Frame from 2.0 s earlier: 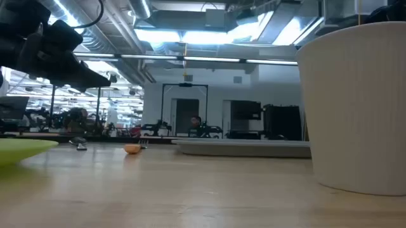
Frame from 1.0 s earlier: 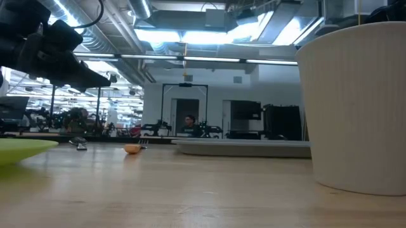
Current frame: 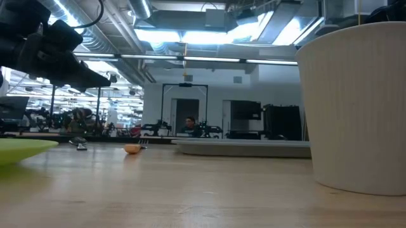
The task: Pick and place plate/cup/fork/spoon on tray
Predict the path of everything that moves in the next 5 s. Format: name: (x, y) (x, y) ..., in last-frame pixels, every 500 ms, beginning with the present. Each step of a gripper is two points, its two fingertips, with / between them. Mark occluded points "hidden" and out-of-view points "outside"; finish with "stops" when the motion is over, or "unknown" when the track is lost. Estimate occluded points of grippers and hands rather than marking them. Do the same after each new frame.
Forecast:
robot's left gripper: (109, 82)/(107, 81) (109, 82)/(107, 81) (109, 82)/(107, 81) (109, 82)/(107, 81) (109, 82)/(107, 81) (118, 33)/(118, 29) (155, 28)/(155, 25) (177, 80)/(180, 79) (151, 120)/(155, 120) (140, 141)/(145, 141) (139, 141)/(143, 141)
robot's right gripper: (330, 59)/(327, 60) (330, 59)/(327, 60) (330, 59)/(327, 61) (330, 59)/(327, 60) (331, 50)/(327, 52) (330, 51)/(326, 53) (327, 45)/(324, 47) (326, 47)/(323, 49) (326, 49)/(323, 51) (326, 55)/(323, 57) (326, 55)/(323, 56)

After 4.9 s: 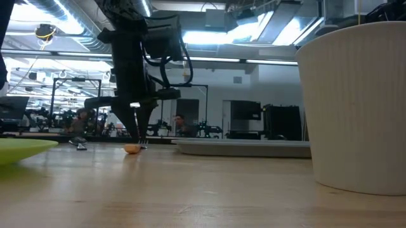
robot's left gripper: (139, 141)/(144, 141) (136, 142)/(141, 141) (134, 154)/(139, 154) (126, 158)/(131, 159) (122, 161)/(127, 161) (132, 137)/(132, 137) (138, 129)/(138, 129) (146, 126)/(146, 126) (135, 122)/(143, 123) (160, 117)/(169, 116) (142, 130)/(152, 131)

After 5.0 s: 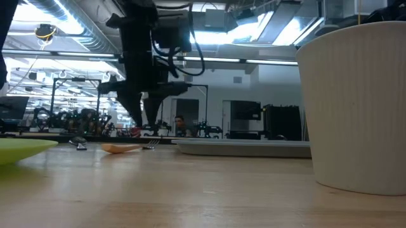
fork with orange handle: (129, 148) (115, 147) (115, 147) (118, 147) hidden hidden hidden hidden hidden hidden hidden
robot's left gripper: (142, 130)/(152, 131) (131, 147)/(140, 149) (112, 144)/(122, 147) (108, 158)/(114, 159) (165, 118)/(169, 118) (196, 136)/(200, 135) (201, 145)/(209, 144) (203, 146)/(211, 144) (224, 120)/(231, 118) (224, 141)/(231, 139) (218, 145)/(225, 144)

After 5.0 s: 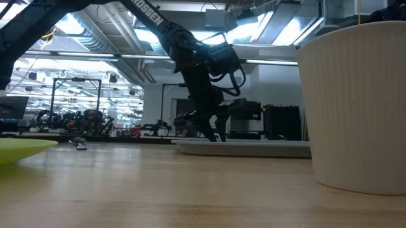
robot's left gripper: (218, 145)/(225, 144) (215, 145)/(222, 144) (213, 146)/(220, 145) (216, 151)/(224, 150) (213, 152)/(221, 151) (209, 148)/(217, 148) (184, 107)/(190, 109) (94, 107)/(100, 112) (67, 138)/(77, 140) (64, 141)/(74, 143) (77, 137)/(86, 138)

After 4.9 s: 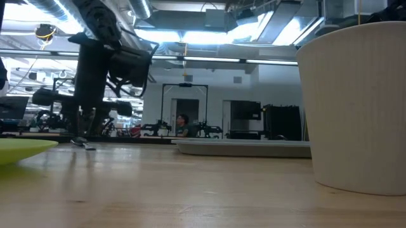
metal spoon: (82, 143) (82, 143) (82, 143) (84, 143) (104, 141) (154, 136) (204, 131) (209, 136) (218, 139) (223, 141) (223, 141)
robot's left gripper: (76, 137)/(85, 138) (77, 139)/(87, 140) (76, 143)/(86, 143) (77, 149)/(86, 149) (83, 150)/(84, 150) (163, 118)/(164, 118) (210, 132)/(210, 132) (213, 141)/(213, 141) (215, 140)/(217, 140) (218, 139)/(221, 138) (238, 135)/(240, 135)

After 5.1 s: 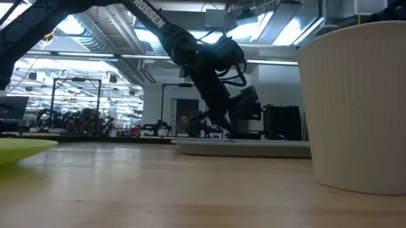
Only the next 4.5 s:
robot's left gripper: (237, 134)/(239, 134) (252, 127)/(252, 127) (250, 129)/(250, 129) (243, 142)/(243, 142) (238, 144)/(238, 144) (230, 145)/(230, 145) (231, 145)/(231, 145) (230, 139)/(230, 139) (234, 143)/(234, 143) (232, 143)/(232, 143)

